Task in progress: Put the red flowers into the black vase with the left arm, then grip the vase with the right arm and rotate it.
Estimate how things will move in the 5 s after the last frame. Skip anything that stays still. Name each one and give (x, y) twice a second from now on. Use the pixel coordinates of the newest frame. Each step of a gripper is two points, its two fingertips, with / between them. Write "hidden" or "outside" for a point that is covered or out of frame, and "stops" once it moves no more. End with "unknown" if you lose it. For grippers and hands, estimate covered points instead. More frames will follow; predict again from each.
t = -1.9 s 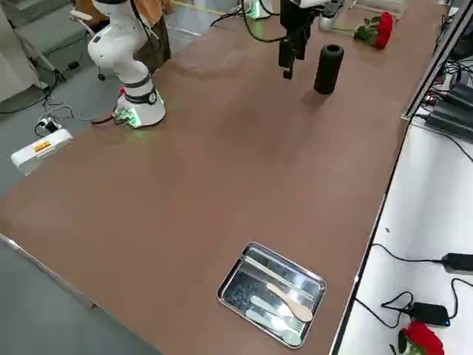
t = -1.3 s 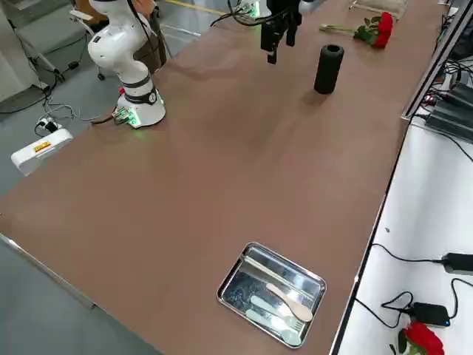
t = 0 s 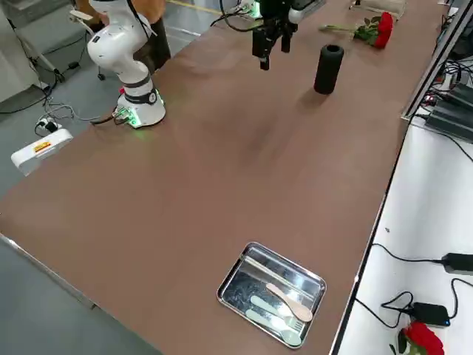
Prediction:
red flowers: (364, 31) (364, 31) (364, 31) (364, 30) (369, 24) (373, 18) (375, 15) hidden hidden hidden hidden
right gripper: outside (350, 21)/(354, 13) (349, 28)/(352, 21) (350, 32)/(351, 27) (354, 28)/(355, 23) (358, 24)/(359, 20) (360, 22)/(361, 18) outside outside outside outside

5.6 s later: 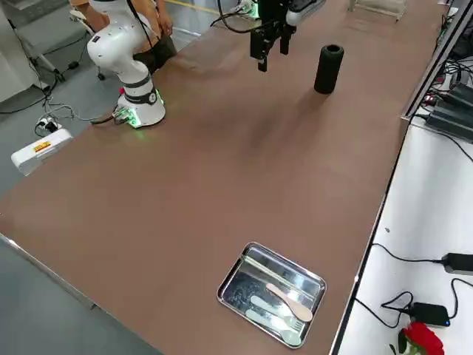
red flowers: hidden hidden (353, 0) (352, 0) (349, 0) (347, 0) (346, 1) (344, 2) (343, 6) (341, 10) (340, 14)
right gripper: outside outside outside outside outside (345, 4)/(344, 2) (344, 11)/(342, 8) (342, 17)/(341, 13) (341, 22)/(340, 18) (340, 27)/(338, 22) (339, 32)/(337, 27)

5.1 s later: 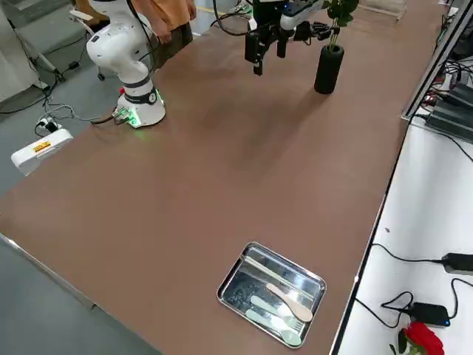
red flowers: (340, 15) (338, 18) (337, 20) (336, 21) (334, 20) (333, 19) (334, 21) (334, 22) (335, 24) (340, 27) (342, 29)
right gripper: (338, 33)/(337, 28) (337, 35)/(336, 31) (336, 38)/(335, 33) (335, 40)/(334, 35) (335, 41)/(334, 36) (334, 43)/(333, 38) (333, 44)/(333, 38) (332, 45)/(332, 39) (331, 46)/(331, 39) (330, 48)/(329, 36) (326, 46)/(328, 35)

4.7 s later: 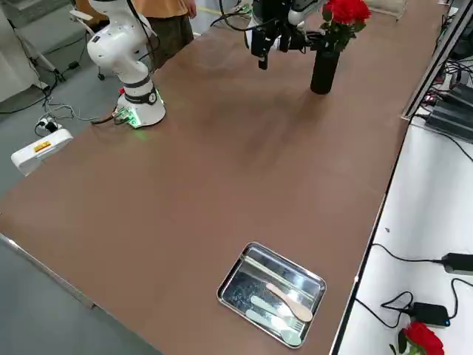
left gripper: (263, 69)/(284, 51) (263, 69)/(283, 51) (263, 68)/(284, 50) (267, 64)/(286, 47) (271, 60)/(288, 43) (278, 58)/(294, 41) (295, 61)/(309, 44) (313, 65)/(324, 47) (316, 67)/(328, 49) stops
right gripper: (329, 48)/(329, 35) (324, 45)/(327, 34) (321, 42)/(326, 34) outside outside outside outside outside outside outside outside

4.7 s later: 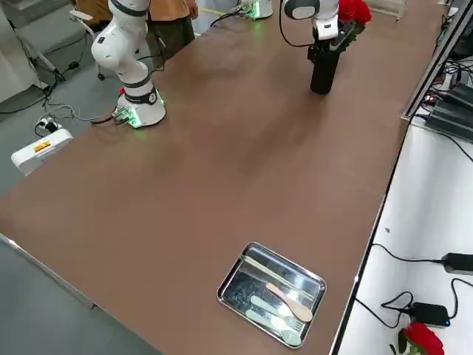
red flowers: (342, 30) (342, 30) (342, 30) (341, 29) (340, 28) (338, 26) (325, 26) (313, 25) (307, 27) (307, 30) (307, 34)
left gripper: (316, 70)/(328, 52) (316, 71)/(329, 54) (316, 70)/(329, 55) (318, 68)/(330, 56) (319, 67)/(330, 55) (320, 65)/(329, 54) (325, 61)/(321, 52) (329, 57)/(313, 51) (328, 54)/(308, 49) (330, 57)/(308, 49) (331, 61)/(307, 49)

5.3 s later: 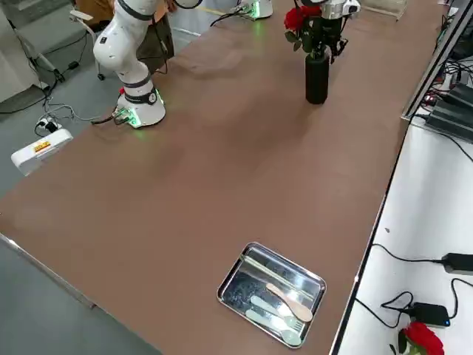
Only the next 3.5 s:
red flowers: (307, 35) (310, 36) (312, 37) (314, 37) (317, 37) (320, 36) stops
left gripper: (332, 63)/(307, 49) (334, 63)/(309, 49) (336, 64)/(312, 49) (339, 67)/(316, 51) (343, 73)/(323, 55) (347, 79)/(330, 60) (305, 75)/(306, 56) (263, 70)/(283, 53)

